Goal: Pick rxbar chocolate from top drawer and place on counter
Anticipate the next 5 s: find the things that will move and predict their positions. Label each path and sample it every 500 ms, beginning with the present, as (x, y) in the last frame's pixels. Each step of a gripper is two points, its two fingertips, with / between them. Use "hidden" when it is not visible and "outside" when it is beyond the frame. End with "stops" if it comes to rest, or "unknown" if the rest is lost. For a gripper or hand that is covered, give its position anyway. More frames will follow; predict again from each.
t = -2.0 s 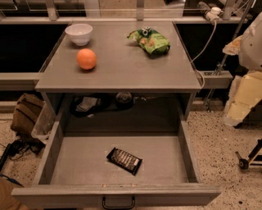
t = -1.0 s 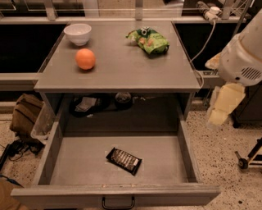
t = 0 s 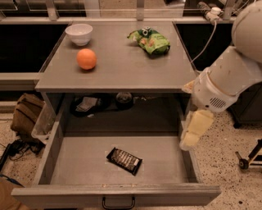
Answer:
robot gripper with yellow fingers: (185, 147)/(183, 88) (176, 154)/(175, 95) (167, 160)/(168, 102) (157, 162)/(161, 105) (147, 156)/(154, 103) (141, 167)/(148, 113) (133, 176)/(140, 121) (130, 176)/(137, 122) (119, 177)/(128, 126) (116, 178)/(124, 128) (115, 180)/(124, 131)

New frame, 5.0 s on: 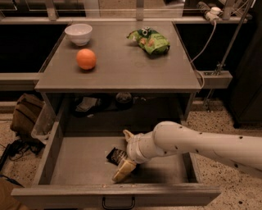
dark rxbar chocolate bar: (124, 161) (124, 161) (124, 161) (124, 159) (126, 159) (129, 158) (133, 158) (136, 137) (139, 108) (138, 107) (143, 88)
grey drawer with black handle: (119, 154) (119, 154) (119, 154) (119, 153) (119, 151) (119, 149) stops
robot gripper with yellow fingers: (115, 180)/(124, 131) (115, 180)/(125, 133) (114, 178)/(124, 137) (114, 175)/(121, 141) (115, 169)/(121, 143) (117, 163)/(122, 144) (119, 157)/(122, 145) (122, 136)/(123, 128) (124, 108)/(126, 100) (124, 107)/(125, 99) (128, 87)/(130, 78)

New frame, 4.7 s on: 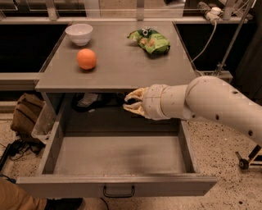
dark rxbar chocolate bar: (138, 107) (145, 78) (152, 53) (142, 51) (136, 54) (132, 58) (132, 59) (129, 61) (122, 66) stops
robot gripper with yellow fingers: (124, 107)/(125, 99) (130, 78)/(133, 68) (137, 53)/(138, 43) (131, 49)/(132, 41) (125, 52)/(126, 45) (121, 56)/(122, 49) (121, 56)/(122, 50) (121, 62)/(123, 45) (123, 76)/(129, 31) (132, 71)/(141, 20) (140, 65)/(153, 9)

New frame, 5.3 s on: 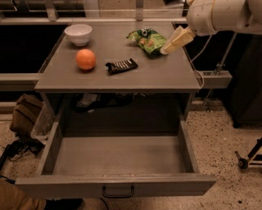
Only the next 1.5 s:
robot gripper with yellow fingers: (162, 52)/(179, 0) (200, 40)/(223, 0) (236, 33)/(260, 0) outside

